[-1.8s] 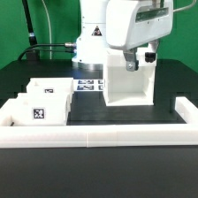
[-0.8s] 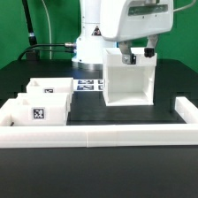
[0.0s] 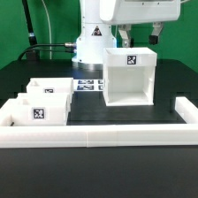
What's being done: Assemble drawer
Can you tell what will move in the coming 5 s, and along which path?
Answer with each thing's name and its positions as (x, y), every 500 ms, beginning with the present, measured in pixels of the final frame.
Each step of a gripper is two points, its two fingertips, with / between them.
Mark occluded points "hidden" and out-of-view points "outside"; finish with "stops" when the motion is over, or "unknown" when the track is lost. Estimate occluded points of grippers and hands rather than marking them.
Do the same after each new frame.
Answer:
white drawer housing: (129, 76) (129, 76) (129, 76) (129, 76) (129, 76) (131, 76) (132, 76) (132, 79) (134, 84) (137, 91) (138, 94)
gripper: (130, 46)/(151, 44) (127, 47)/(153, 46) (136, 49)/(163, 47) (135, 52)/(163, 50) (139, 58)/(166, 56) (148, 57)/(159, 56) (153, 57)/(154, 57) (152, 57)/(154, 57) (154, 64)/(155, 64) (162, 71)/(164, 71) (163, 71)/(165, 71)

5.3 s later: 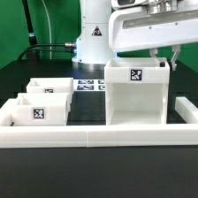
white drawer housing: (137, 93) (139, 92) (148, 90) (156, 89) (161, 91) (166, 95) (169, 98) stops
gripper: (166, 71)/(168, 71) (167, 71)/(170, 71) (171, 70)/(173, 70) (168, 69)/(170, 69) (173, 69)/(174, 69) (178, 79)/(179, 79) (183, 83)/(184, 83) (179, 81)/(189, 83) (178, 79)/(192, 82) (163, 56)/(183, 52) (152, 56)/(180, 50)

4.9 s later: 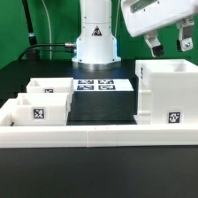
gripper: (159, 55)/(182, 50) (124, 55)/(159, 46) (108, 57)/(144, 50) (73, 66)/(107, 63) (74, 67)/(107, 63) (57, 79)/(89, 77) (54, 81)/(86, 79) (51, 91)/(83, 90) (49, 104)/(80, 103) (50, 110)/(81, 109) (57, 110)/(75, 110)

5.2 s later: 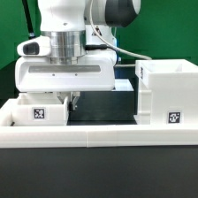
white drawer tray with knob: (41, 110) (41, 109) (44, 108) (48, 100) (58, 102) (68, 105) (76, 107) (82, 108) (86, 109) (102, 109) (105, 111)
gripper: (61, 110)/(72, 110) (65, 110)/(67, 110) (70, 106)/(72, 106) (72, 101)/(74, 101) (72, 100)/(74, 100) (69, 101)/(70, 101) (75, 102)/(75, 101) (75, 102)/(75, 101) (79, 103)/(79, 102) (97, 102)/(97, 102) (96, 104)/(96, 104)

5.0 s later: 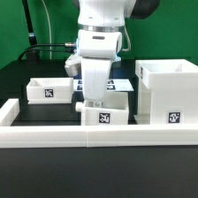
white drawer tray with knob: (105, 111) (107, 112) (109, 112) (110, 112) (112, 112) (117, 112) (121, 113) (123, 114) (125, 114) (123, 115) (125, 114)
gripper: (96, 104)/(96, 104) (97, 107)/(97, 106) (98, 107)/(98, 106) (101, 107)/(101, 107) (103, 108)/(103, 107) (108, 108)/(108, 107) (110, 109)/(110, 109) (114, 110)/(114, 109) (114, 110)/(114, 109) (113, 110)/(113, 109) (115, 110)/(115, 110)

